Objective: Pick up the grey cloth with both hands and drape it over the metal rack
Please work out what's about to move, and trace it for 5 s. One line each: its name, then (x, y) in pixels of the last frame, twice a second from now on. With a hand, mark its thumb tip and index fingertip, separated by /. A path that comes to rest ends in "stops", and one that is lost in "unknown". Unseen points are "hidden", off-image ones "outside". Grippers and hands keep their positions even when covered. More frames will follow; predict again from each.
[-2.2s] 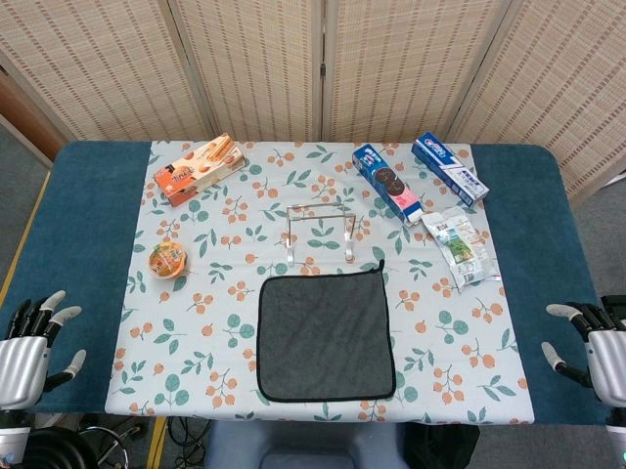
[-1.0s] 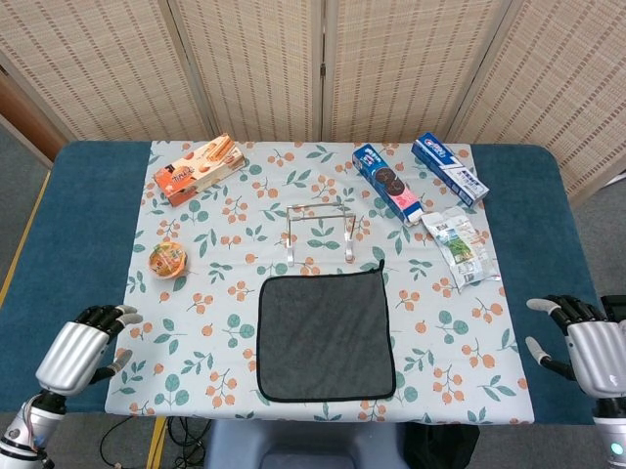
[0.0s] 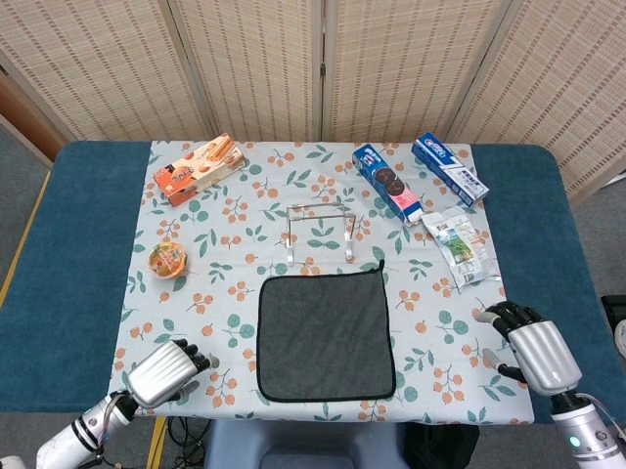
left robot hand: (196, 385)/(216, 362) (216, 398)/(239, 380) (230, 401)/(253, 385) (248, 403)/(270, 387) (258, 403)/(279, 387) (264, 401)/(284, 385) (270, 397)/(286, 384) (274, 393)/(285, 384) stops
right robot hand: (485, 352)/(477, 318) (470, 358)/(457, 325) (451, 365)/(439, 337) (443, 371)/(429, 343) (430, 384)/(413, 353) (429, 386)/(412, 354) (430, 384)/(413, 354) (422, 386)/(407, 358) (406, 392)/(389, 370) (395, 393)/(378, 374) (389, 390)/(372, 373)

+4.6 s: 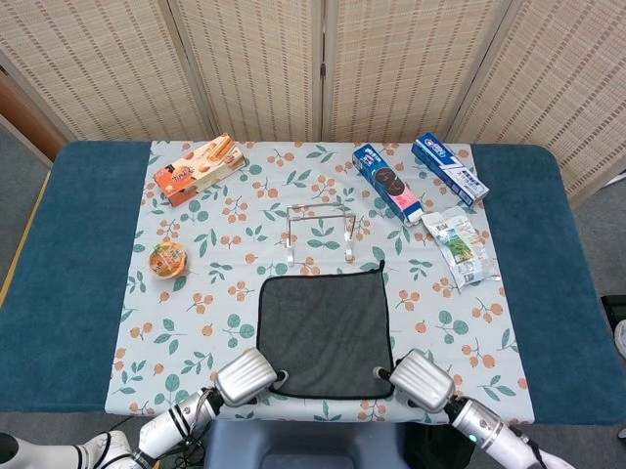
grey cloth with blue underside: (326, 336) (325, 336) (324, 335) (324, 335) (324, 328) (324, 320) (325, 306) (329, 290) (334, 272) (330, 255) (326, 240)
left robot hand: (273, 390)/(282, 381) (273, 390)/(282, 381) (272, 389)/(281, 380) (271, 387)/(280, 379) (268, 374)/(275, 366) (266, 354)/(273, 345) (273, 315)/(279, 304) (286, 280)/(291, 271) (292, 248)/(296, 238) (288, 220)/(290, 210) (282, 195)/(283, 186)
right robot hand: (394, 392)/(377, 373) (387, 390)/(371, 372) (379, 385)/(366, 371) (377, 382)/(369, 373) (380, 368)/(373, 358) (382, 350)/(376, 339) (381, 317)/(376, 305) (396, 278)/(394, 267) (405, 246)/(403, 236) (398, 226)/(396, 215) (383, 209)/(382, 198)

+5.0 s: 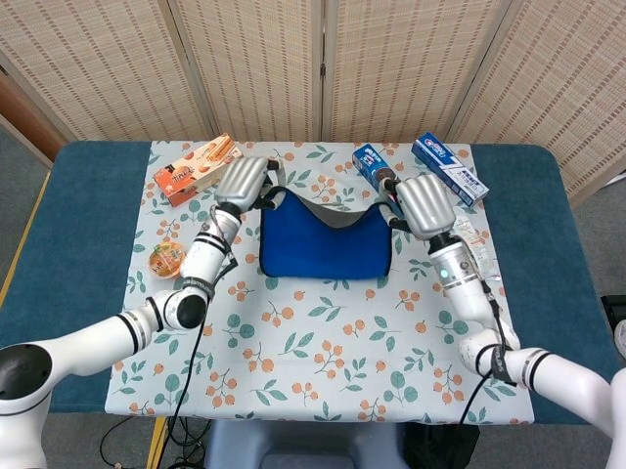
grey cloth with blue underside: (326, 240) (324, 234) (313, 227) (316, 227) (310, 224) (308, 220) (308, 218) (309, 224) (309, 229) (311, 236) (313, 239)
left robot hand: (282, 195)/(283, 186) (274, 186)/(275, 176) (260, 176)/(260, 166) (261, 182)/(262, 172) (254, 177)/(254, 167) (252, 173)/(252, 163) (249, 172)/(249, 157) (249, 182)/(246, 138) (246, 190)/(238, 129) (248, 204)/(243, 141) (243, 210)/(237, 148)
right robot hand: (383, 209)/(382, 198) (377, 198)/(377, 188) (367, 192)/(367, 183) (362, 185)/(362, 175) (355, 182)/(356, 172) (357, 176)/(357, 165) (360, 174)/(358, 154) (370, 186)/(366, 129) (378, 184)/(376, 119) (390, 182)/(390, 118) (407, 193)/(405, 127)

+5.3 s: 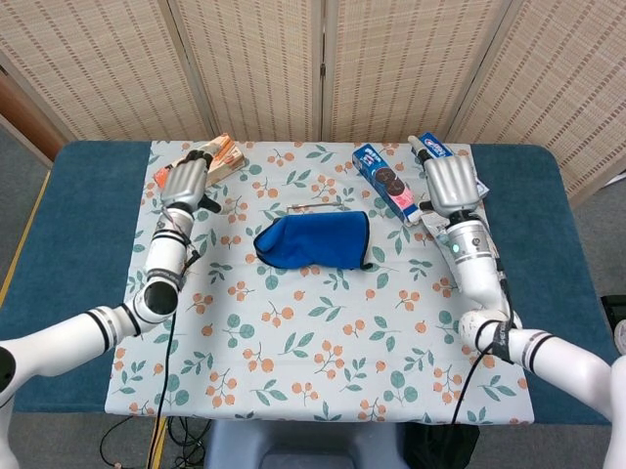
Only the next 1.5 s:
left robot hand: (228, 209)/(218, 149) (171, 235)/(162, 174) (117, 274)/(104, 216) (88, 319)/(70, 261)
right robot hand: (415, 206)/(411, 138) (469, 234)/(465, 197) (500, 282)/(495, 258) (522, 312)/(518, 293)

